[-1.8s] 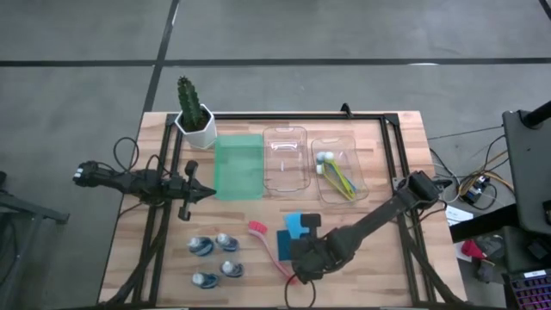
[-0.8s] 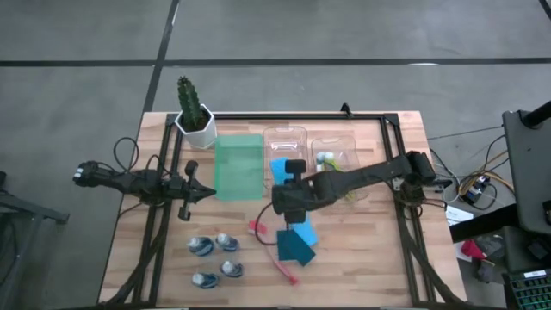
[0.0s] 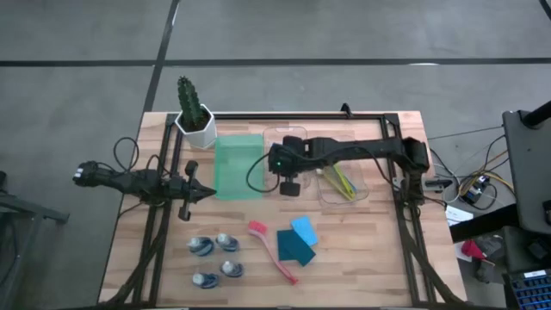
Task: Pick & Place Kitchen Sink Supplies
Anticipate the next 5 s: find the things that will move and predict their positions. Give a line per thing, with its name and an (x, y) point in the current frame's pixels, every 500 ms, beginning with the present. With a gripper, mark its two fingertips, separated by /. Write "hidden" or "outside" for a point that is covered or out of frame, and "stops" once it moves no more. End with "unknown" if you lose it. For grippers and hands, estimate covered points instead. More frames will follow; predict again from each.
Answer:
robot's right gripper: (281, 168)/(281, 168) (284, 164)/(284, 164) (284, 167)/(284, 167) (281, 172)/(281, 172) (278, 171)/(278, 171) (278, 171)/(279, 167) (280, 179)/(280, 176) (289, 229)/(289, 226) (309, 256)/(308, 252) (311, 262)/(308, 252) (310, 262)/(306, 253)

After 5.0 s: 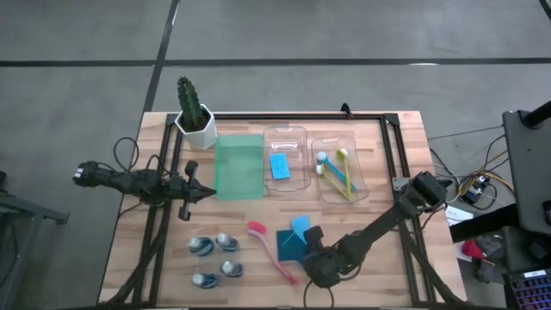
dark teal sponge: (299, 249) (298, 248) (296, 238) (292, 215) (288, 181) (286, 158) hidden hidden hidden hidden (285, 163)
robot's right gripper: (310, 262)/(306, 253) (307, 263)/(305, 259) (305, 249)/(305, 249) (299, 230)/(299, 230) (293, 190)/(293, 190) (287, 164)/(287, 164) (286, 162)/(286, 162) (285, 164)/(285, 163) (281, 165)/(282, 159) (283, 194)/(283, 187) (298, 227)/(297, 221)

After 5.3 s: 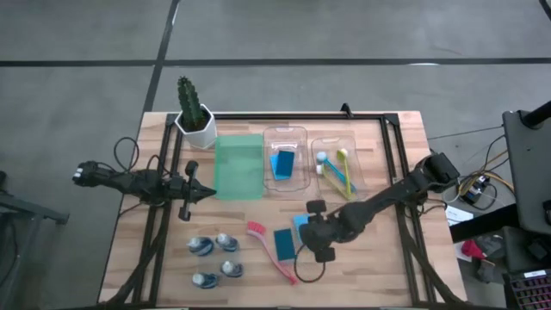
light blue sponge: (305, 229) (304, 230) (303, 231) (298, 224) (284, 204) (284, 164) (281, 151) (283, 145) (281, 148) stops
robot's right gripper: (307, 236)/(306, 229) (309, 245)/(307, 237) (307, 246)/(305, 239) (302, 237)/(302, 237) (287, 218)/(287, 218) (285, 179)/(285, 179) (283, 164)/(283, 164) stops

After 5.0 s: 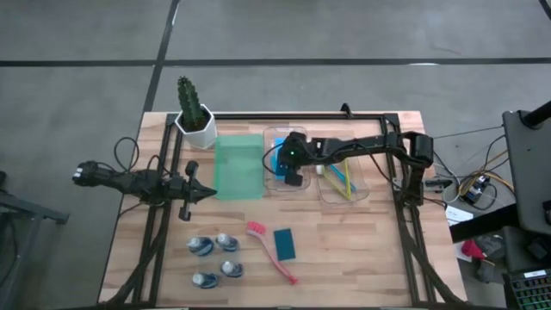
robot's right gripper: (282, 161)/(282, 161) (283, 163)/(283, 163) (278, 161)/(279, 156) (274, 189)/(274, 184) (284, 250)/(282, 244) (290, 259)/(288, 248) (289, 267)/(286, 257) (287, 259)/(285, 252) (289, 243)/(289, 243) (283, 233)/(283, 233) (283, 239)/(283, 239)

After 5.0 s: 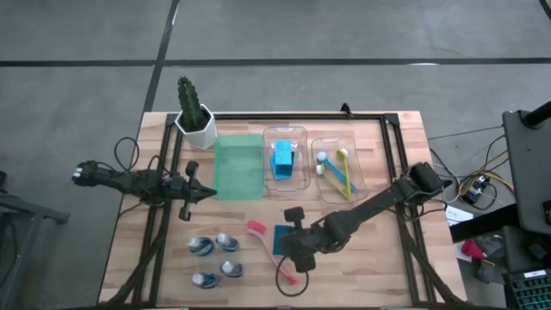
dark teal sponge: (282, 240) (283, 240) (284, 239) (285, 236) (289, 217) (284, 208) (283, 183) (281, 158) (280, 139) (282, 145) (282, 148)
robot's right gripper: (283, 239)/(283, 239) (283, 256)/(281, 247) (283, 258)/(282, 249) (288, 243)/(288, 243) (288, 228)/(288, 228) (284, 221)/(284, 221) (282, 188)/(282, 188) (279, 155)/(279, 155) (280, 149)/(280, 149) (282, 156)/(282, 156) (281, 160)/(281, 160)

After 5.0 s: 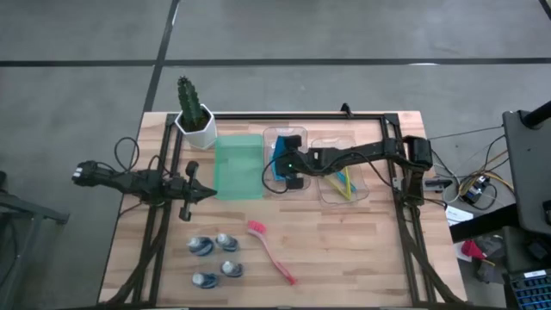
pink dish brush: (269, 250) (269, 250) (269, 250) (269, 250) (269, 250) (269, 250) (270, 249) (271, 249) (281, 235) (298, 210) (328, 173)
robot's right gripper: (281, 160)/(281, 160) (281, 164)/(281, 163) (278, 160)/(278, 154) (274, 166)/(275, 159) (266, 214)/(266, 206) (264, 238)/(267, 227) (261, 247)/(265, 237) (264, 245)/(267, 237) (272, 236)/(273, 235) (288, 210)/(289, 208) (320, 169)/(322, 167)

